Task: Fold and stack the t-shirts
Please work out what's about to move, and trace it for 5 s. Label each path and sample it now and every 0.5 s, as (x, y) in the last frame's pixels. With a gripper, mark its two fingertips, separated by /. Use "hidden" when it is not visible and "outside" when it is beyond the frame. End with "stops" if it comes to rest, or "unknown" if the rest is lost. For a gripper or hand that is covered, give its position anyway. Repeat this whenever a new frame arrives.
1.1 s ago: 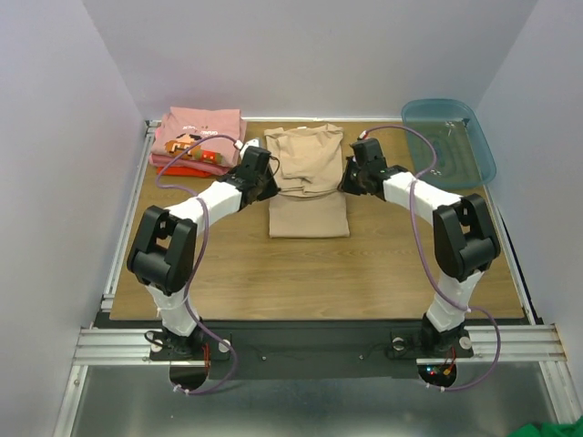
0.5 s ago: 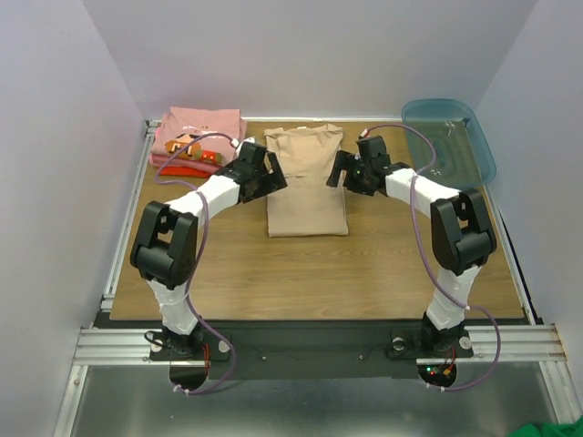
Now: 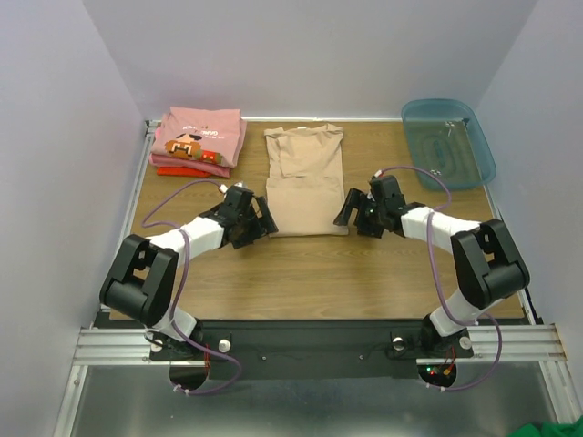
tan t-shirt: (306, 181) (306, 181) (312, 188) (317, 195) (318, 196) (312, 219) (313, 211) (315, 206) (310, 200) (308, 195) (308, 195)
robot's left gripper: (253, 240)/(277, 229) (266, 241)/(279, 234) (276, 244)/(276, 244) (269, 254)/(282, 248) (284, 247)/(285, 247) (292, 264)/(292, 264) (291, 234)/(291, 234) (278, 199)/(278, 199) (271, 180)/(271, 180) (252, 182)/(276, 170) (259, 207)/(283, 197)
robot's right gripper: (334, 223)/(356, 232) (341, 231)/(346, 234) (349, 245)/(349, 245) (354, 251)/(354, 251) (355, 252)/(355, 252) (367, 258)/(367, 258) (373, 222)/(373, 222) (360, 178)/(360, 178) (345, 158)/(345, 158) (325, 158)/(349, 165) (345, 192)/(370, 197)

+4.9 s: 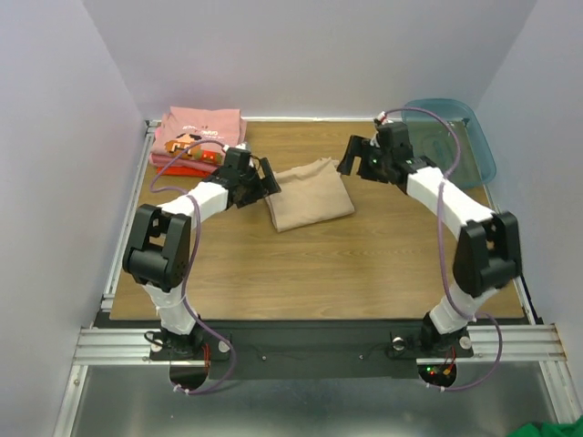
tan t-shirt: (308, 195) (308, 195) (300, 187) (257, 146) (237, 130) (224, 126) (214, 125) (207, 128) (202, 130) stops
robot's left gripper: (256, 200)/(280, 189) (269, 202)/(283, 197) (270, 180)/(270, 180) (247, 121)/(248, 121) (224, 101)/(224, 101) (211, 97)/(212, 97) (187, 97)/(187, 97) (169, 109)/(169, 109) (137, 120)/(166, 117) (150, 110)/(182, 91) (217, 245)/(244, 232)
robot's right gripper: (337, 170)/(363, 175) (356, 225)/(381, 230) (364, 233)/(389, 238) (368, 238)/(394, 244) (369, 242)/(395, 248) (369, 242)/(396, 249) (369, 242)/(396, 250) (369, 242)/(396, 249) (368, 238)/(394, 246) (369, 232)/(395, 240) (375, 232)/(400, 239)

